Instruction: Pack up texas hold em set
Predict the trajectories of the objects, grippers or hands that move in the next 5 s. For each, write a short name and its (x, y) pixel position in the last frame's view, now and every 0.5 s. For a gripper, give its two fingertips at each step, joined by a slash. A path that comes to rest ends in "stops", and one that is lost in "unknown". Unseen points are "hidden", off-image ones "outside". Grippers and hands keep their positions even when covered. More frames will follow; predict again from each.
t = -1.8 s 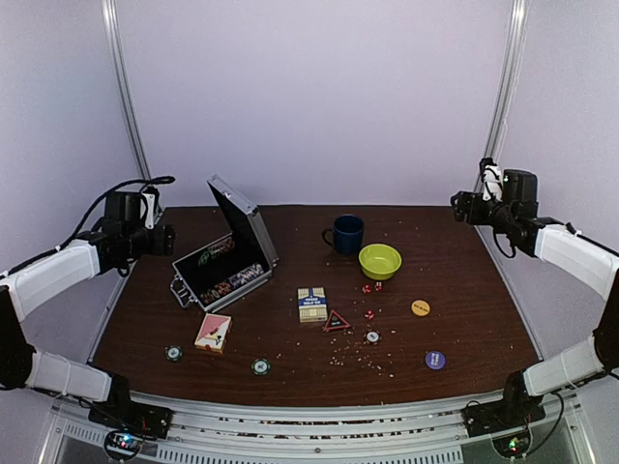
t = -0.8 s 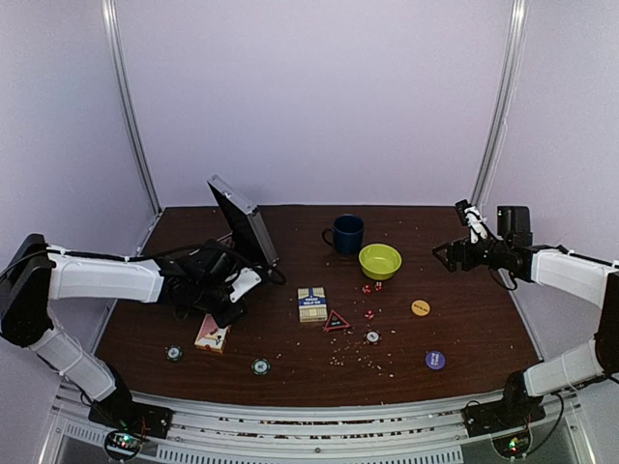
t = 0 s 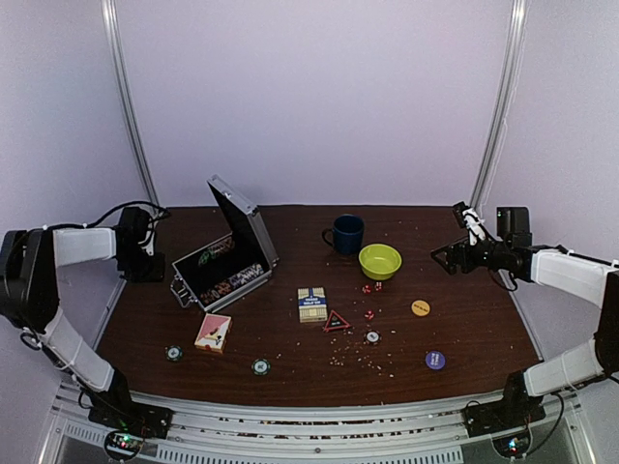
aluminium poker case: (229, 252) (230, 251) (230, 251) (230, 251) (232, 252) (239, 256) (248, 265) (257, 267) (258, 267) (260, 265) (263, 255)
robot's left gripper: (150, 278)/(164, 277) (162, 285)/(175, 282) (152, 264)/(164, 260) (164, 266)/(164, 266) (178, 270)/(178, 270) (197, 285)/(197, 285) (210, 294)/(210, 294) (225, 300)/(226, 300) (229, 299)/(230, 299) (231, 299)/(233, 299) (223, 287)/(235, 289)
robot's right gripper: (432, 254)/(454, 244) (432, 257)/(454, 246) (431, 260)/(453, 250) (431, 262)/(452, 251) (430, 264)/(451, 254) (427, 269)/(446, 259) (427, 270)/(445, 260) (384, 242)/(399, 224) (299, 266)/(310, 232) (284, 257)/(299, 224) (290, 210)/(313, 183)

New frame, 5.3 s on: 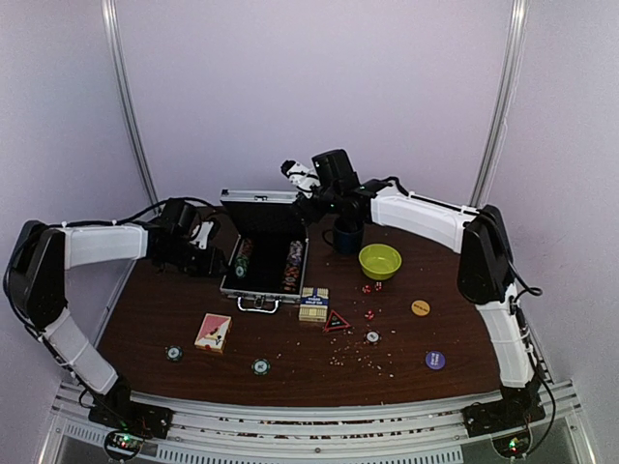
aluminium poker case: (265, 247) (265, 246) (265, 246) (258, 253) (259, 260) stops
robot's left gripper: (217, 271)/(230, 271) (227, 266)/(233, 266) (229, 272)/(230, 272) (222, 285)/(222, 285) (222, 298)/(226, 298) (221, 276)/(233, 277) (252, 267)/(267, 279) (284, 291)/(293, 312) (284, 294)/(292, 312) (283, 285)/(292, 303) (280, 282)/(290, 301)
robot's right gripper: (294, 208)/(318, 183) (294, 202)/(319, 179) (294, 203)/(319, 179) (292, 205)/(316, 181) (291, 206)/(315, 182) (298, 218)/(320, 188) (368, 264)/(384, 236) (402, 299)/(418, 276) stops

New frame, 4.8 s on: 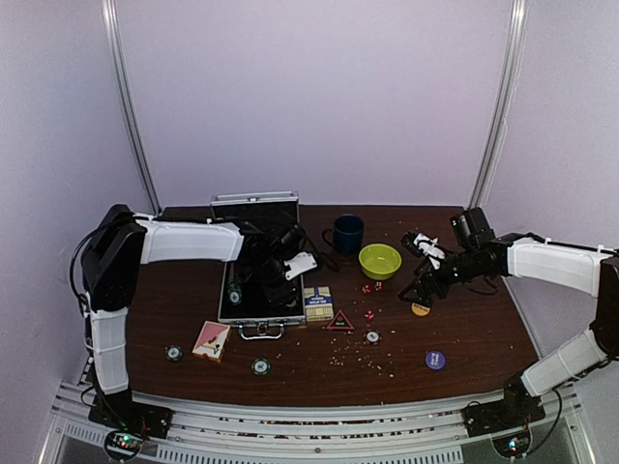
red card box: (211, 341) (211, 341) (211, 341) (211, 341) (211, 341) (211, 341) (211, 341) (221, 306) (249, 273) (261, 264) (260, 269)
robot's left gripper: (281, 282)/(290, 301) (275, 280)/(286, 301) (213, 290)/(242, 308) (192, 330)/(225, 346) (202, 335)/(230, 346) (201, 334)/(228, 344) (202, 335)/(225, 343) (206, 308)/(228, 317) (256, 247)/(269, 265) (262, 250)/(267, 273) (260, 255)/(262, 278)
robot's right gripper: (400, 296)/(415, 273) (399, 297)/(414, 274) (399, 307)/(408, 284) (399, 308)/(407, 285) (399, 308)/(407, 285) (399, 309)/(407, 286) stops

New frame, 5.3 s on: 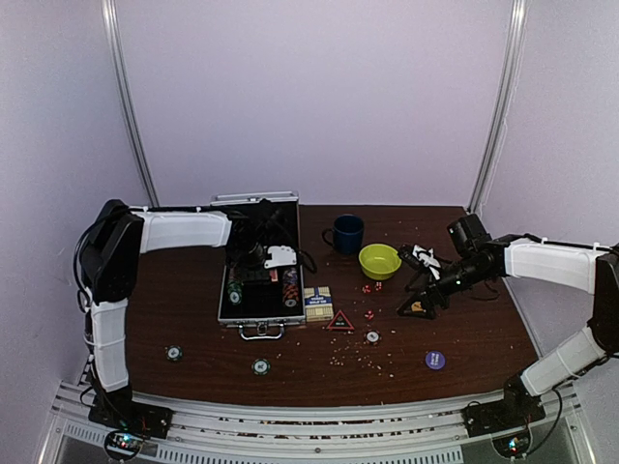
robot's left gripper: (260, 261)/(261, 283) (264, 262)/(266, 284) (265, 263)/(266, 285) (259, 251)/(263, 286) (242, 252)/(258, 283) (247, 279)/(247, 279) (245, 273)/(245, 274) (247, 276)/(248, 276) (246, 264)/(251, 268) (227, 241)/(253, 266) (177, 223)/(214, 234)
robot's right gripper: (399, 312)/(406, 290) (399, 312)/(405, 290) (399, 313)/(405, 291) (399, 313)/(405, 291) (399, 313)/(406, 291) (399, 313)/(406, 291) (399, 313)/(407, 291) (399, 313)/(407, 291) (400, 312)/(408, 290) (367, 292)/(376, 270) (322, 285)/(331, 263)

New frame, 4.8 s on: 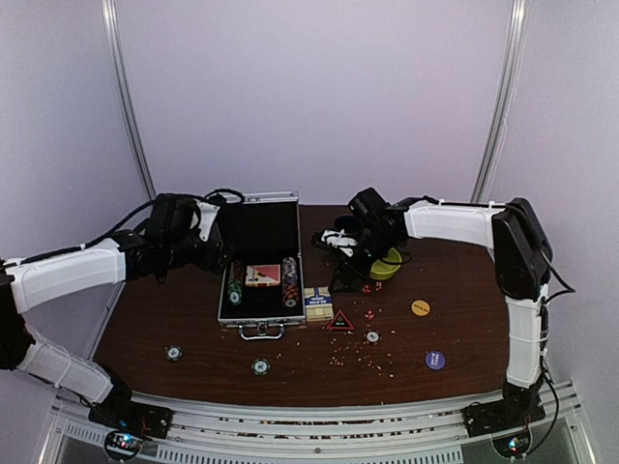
blue and cream card box: (318, 304) (318, 304) (318, 309) (316, 330) (306, 346) (300, 352) (300, 352) (300, 352) (300, 352) (300, 352) (289, 336)
robot's left gripper: (200, 232)/(233, 250) (173, 219)/(210, 229) (182, 221)/(218, 233) (185, 222)/(221, 234) (189, 218)/(224, 230) (243, 243)/(267, 263) (291, 310)/(310, 335) (291, 320)/(312, 349) (293, 335)/(313, 363) (292, 341)/(309, 365) (286, 328)/(296, 352)
robot's right gripper: (332, 290)/(341, 268) (315, 292)/(322, 270) (316, 313)/(319, 292) (328, 336)/(330, 317) (323, 362)/(323, 341) (353, 327)/(353, 300) (406, 297)/(417, 276) (406, 293)/(416, 271) (407, 297)/(416, 274) stops

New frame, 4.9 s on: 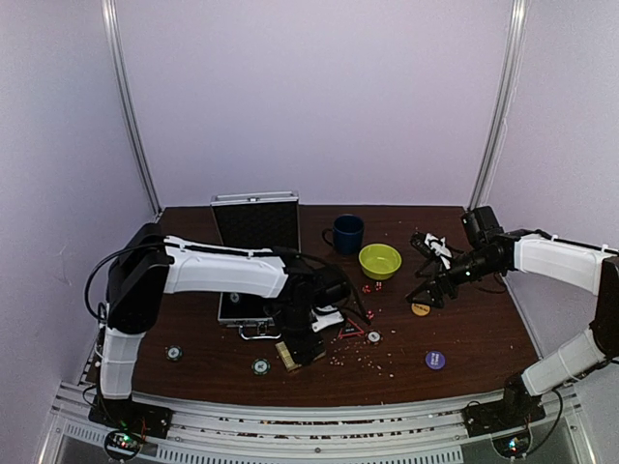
blue and cream card box: (300, 351) (257, 294) (260, 297) (260, 302) stops
robot's left gripper: (294, 340)/(306, 362) (254, 276)/(262, 302) (257, 277)/(261, 302) (258, 286)/(260, 311) (258, 274)/(260, 311) (257, 247)/(267, 274) (252, 261)/(262, 283) (253, 270)/(262, 291) (246, 236)/(263, 265) (233, 198)/(262, 230) (184, 202)/(224, 218)
robot's right gripper: (407, 299)/(416, 275) (408, 300)/(416, 277) (408, 301)/(416, 278) (409, 303)/(416, 280) (409, 304)/(416, 281) (409, 305)/(416, 282) (409, 304)/(416, 282) (409, 305)/(416, 281) (406, 298)/(413, 274) (360, 311)/(361, 286) (355, 334)/(352, 307)

